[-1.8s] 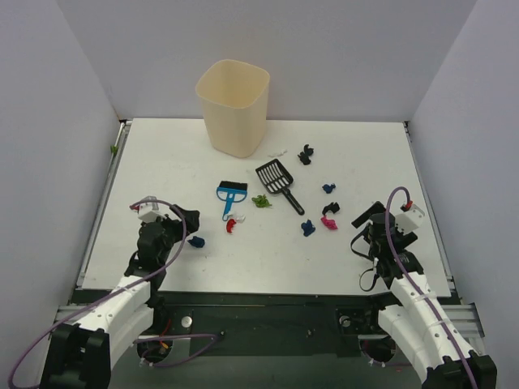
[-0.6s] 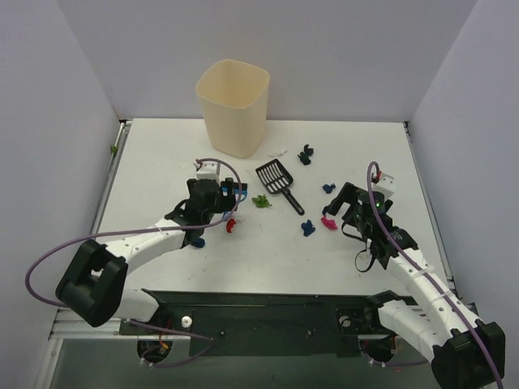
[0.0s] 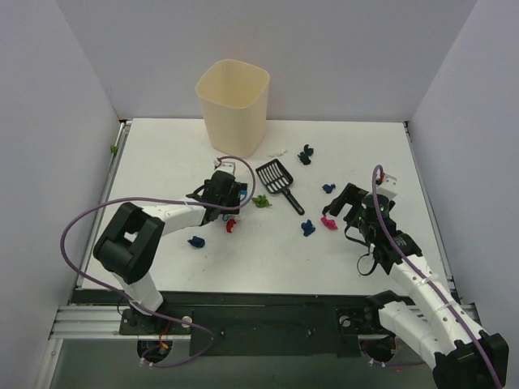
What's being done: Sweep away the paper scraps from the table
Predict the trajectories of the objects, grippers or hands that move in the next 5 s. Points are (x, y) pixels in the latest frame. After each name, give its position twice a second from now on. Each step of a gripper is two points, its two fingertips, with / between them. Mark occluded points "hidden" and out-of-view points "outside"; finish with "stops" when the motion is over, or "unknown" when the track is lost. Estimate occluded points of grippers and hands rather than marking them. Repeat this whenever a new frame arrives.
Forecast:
blue hand brush: (231, 195) (233, 196) (259, 201) (282, 210) (284, 201) (283, 196) (286, 196) (289, 195) (289, 191) (292, 191) (300, 189)
robot's left gripper: (218, 203)/(235, 205) (224, 205)/(229, 206) (245, 200)/(250, 202) (266, 221)/(270, 225) (269, 215)/(273, 219) (270, 211)/(275, 214) (273, 211)/(279, 215) (264, 206)/(278, 215) (270, 210)/(283, 219) (268, 209)/(278, 216) (265, 199)/(272, 196)
robot's right gripper: (333, 201)/(360, 211) (333, 202)/(359, 212) (310, 188)/(334, 197) (286, 191)/(305, 201) (295, 199)/(315, 207) (291, 198)/(304, 205) (290, 203)/(291, 204) (293, 204)/(295, 204) (292, 198)/(294, 199) (292, 197)/(293, 198) (305, 196)/(306, 197)

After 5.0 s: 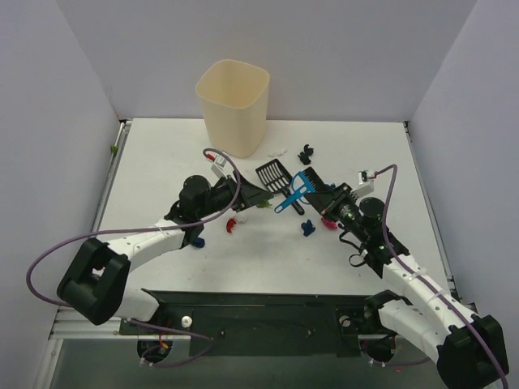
blue hand brush: (301, 188) (300, 178) (298, 172) (298, 171) (297, 171) (266, 171) (236, 176) (246, 159) (258, 163) (260, 164) (263, 160)
robot's left gripper: (266, 197)/(273, 194) (273, 190)/(274, 184) (280, 190)/(279, 184) (280, 188)/(279, 183) (279, 185)/(279, 185) (254, 183)/(254, 183) (225, 190)/(226, 190) (240, 161)/(241, 161) (253, 170)/(253, 170) (254, 168)/(255, 168) (256, 166)/(257, 166)
robot's right gripper: (305, 195)/(307, 196) (305, 184)/(306, 185) (301, 179)/(302, 180) (301, 179)/(301, 180) (299, 178)/(300, 179) (315, 179)/(328, 191) (304, 192)/(330, 197) (302, 199)/(327, 202) (299, 195)/(324, 198) (285, 196)/(308, 196) (282, 198)/(303, 197)

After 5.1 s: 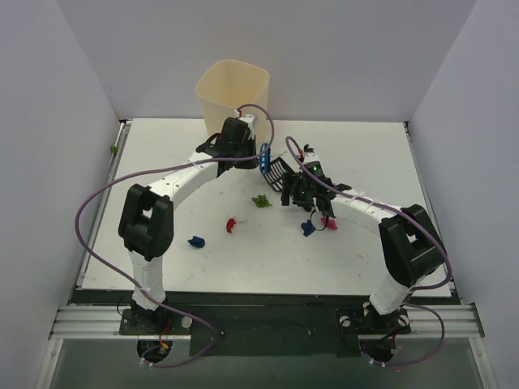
blue hand brush: (264, 159) (273, 150) (273, 154) (273, 156) (273, 156) (273, 156) (274, 156) (275, 157) (277, 140) hidden (285, 138)
black slotted scoop: (282, 178) (281, 178) (281, 174) (281, 173) (281, 172) (281, 172) (281, 172) (281, 171) (287, 173) (325, 169) (344, 176)
robot's left gripper: (257, 163)/(257, 164) (266, 157)/(266, 157) (266, 162)/(266, 162) (266, 162)/(266, 162) (266, 162)/(267, 162) (266, 163)/(267, 163) (266, 163)/(267, 163) (267, 163)/(268, 163) (267, 148)/(268, 148) (277, 134)/(278, 134) (283, 140)/(283, 141)
robot's right gripper: (283, 198)/(303, 197) (290, 195)/(311, 196) (287, 191)/(308, 191) (288, 191)/(302, 190) (288, 186)/(302, 183) (290, 190)/(300, 187) (288, 189)/(299, 186) (289, 189)/(294, 187) (296, 192)/(301, 191) (332, 192)/(338, 192) (343, 198)/(350, 199)

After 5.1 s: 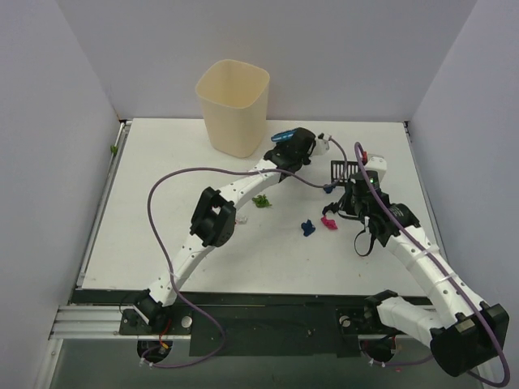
blue hand brush: (285, 138) (273, 154) hidden hidden (300, 150) hidden hidden (329, 148) (336, 170) (317, 178) (289, 184)
black slotted scoop: (345, 177) (357, 177) (361, 173) (368, 174) (373, 176) (373, 181) (381, 184) (390, 188) (390, 189) stops
white paper scrap: hidden hidden hidden hidden hidden hidden (289, 187) (289, 187) (289, 187) (286, 188) (261, 190)
small dark blue paper scrap: (328, 188) (328, 188) (328, 188) (328, 188) (328, 188) hidden (328, 188) (328, 188) (328, 188) (315, 186) (278, 190)
robot's left gripper: (281, 142)/(281, 143) (273, 161)/(273, 161) (294, 167)/(294, 168) (296, 149)/(296, 150) (299, 162)/(298, 163) (295, 178)/(295, 179) (312, 141)/(313, 142) (323, 153)/(324, 153) (334, 174)/(335, 174) (312, 182)/(312, 182) (283, 183)/(284, 182)
robot's right gripper: (345, 199)/(352, 201) (354, 200)/(360, 202) (356, 198)/(363, 200) (367, 199)/(373, 201) (366, 200)/(373, 202) (366, 204)/(373, 206) (371, 206)/(377, 209) (379, 210)/(385, 214) stops

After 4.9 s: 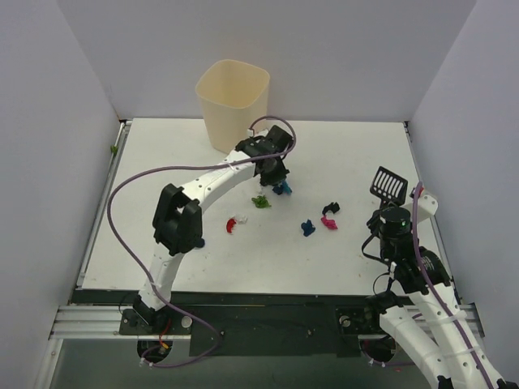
blue hand brush: (282, 184) (328, 186) (347, 200) (325, 214) (284, 208) (256, 183) (239, 172) (244, 174) (256, 191) (264, 207) (270, 203)
black slotted scoop: (388, 191) (388, 190) (388, 190) (388, 190) (369, 191) (331, 204) (302, 230) (298, 248) (288, 245) (285, 242) (284, 242)
white paper scrap: (261, 190) (261, 190) hidden hidden hidden (261, 190) (261, 190) (261, 190) hidden hidden (281, 217)
curved black paper scrap: (331, 208) (331, 208) (331, 208) hidden hidden (281, 198) (281, 198) (281, 198) (281, 198) hidden (285, 209)
pink paper scrap: (328, 222) (328, 222) (327, 222) (317, 221) (277, 217) (277, 217) (277, 217) (277, 218) (277, 218) (280, 221) (287, 230)
dark blue paper scrap: (307, 228) (307, 228) (307, 228) (307, 228) (273, 229) (272, 229) (271, 230) (271, 230) (270, 230) (270, 230) (274, 235)
green paper scrap: (261, 201) (261, 201) (261, 201) (261, 201) (261, 201) (261, 201) (261, 201) (261, 201) (261, 202) (266, 216) (271, 224)
robot's left gripper: (281, 182)/(281, 181) (324, 185)/(324, 185) (341, 204)/(342, 204) (318, 217)/(318, 217) (275, 207)/(276, 207) (250, 183)/(251, 183) (230, 167)/(231, 168) (242, 170)/(243, 171) (256, 190)/(256, 191) (262, 201)/(263, 202) (269, 198)/(269, 198)
robot's right gripper: (376, 213)/(382, 217) (377, 212)/(383, 216) (377, 212)/(383, 216) (377, 212)/(383, 216) (362, 213)/(368, 216) (332, 224)/(338, 225) (309, 249)/(315, 248) (310, 267)/(316, 265) (299, 262)/(305, 260) (296, 259)/(302, 257) (297, 258)/(303, 256)

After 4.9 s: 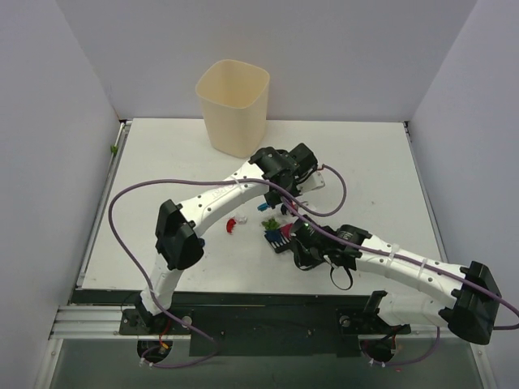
blue hand brush: (270, 203) (269, 203) (275, 220) (279, 224) (275, 203) (250, 178) (210, 167) (196, 179) (197, 176) (200, 179) (203, 184)
black slotted scoop: (284, 241) (286, 242) (286, 243) (288, 242) (288, 241) (287, 234) (279, 206) (263, 162) (253, 126) (245, 105) (232, 90)
white paper scrap: (281, 217) (281, 217) hidden hidden (285, 221) (282, 218) (274, 189) (255, 146) (246, 111) (238, 91) (225, 75)
pink paper scrap: (286, 230) (290, 230) (291, 232) (293, 231) (294, 230) (292, 223) (284, 193) (270, 149) (261, 115) (252, 95) (238, 84)
dark blue paper scrap: (273, 235) (276, 236) (278, 239) (282, 241) (289, 241) (287, 237) (280, 209) (263, 164) (254, 129) (245, 108) (230, 92)
green paper scrap: (271, 224) (272, 224) (273, 230) (277, 234) (279, 234) (277, 228) (267, 199) (252, 153) (243, 119) (235, 99) (221, 81)
robot's left gripper: (269, 201)/(269, 201) (269, 201)/(269, 201) (275, 217)/(275, 218) (274, 220)/(275, 220) (274, 206)/(275, 206) (243, 178)/(244, 178) (205, 174)/(206, 174) (190, 185)/(191, 185) (191, 181)/(192, 181) (193, 185)/(194, 185) (196, 191)/(197, 191)
robot's right gripper: (296, 258)/(302, 256) (300, 260)/(306, 258) (300, 260)/(306, 258) (301, 259)/(307, 257) (302, 260)/(308, 258) (302, 257)/(308, 255) (297, 233)/(303, 230) (278, 184)/(284, 181) (266, 146)/(272, 144) (254, 123)/(260, 122) (237, 115)/(243, 116)

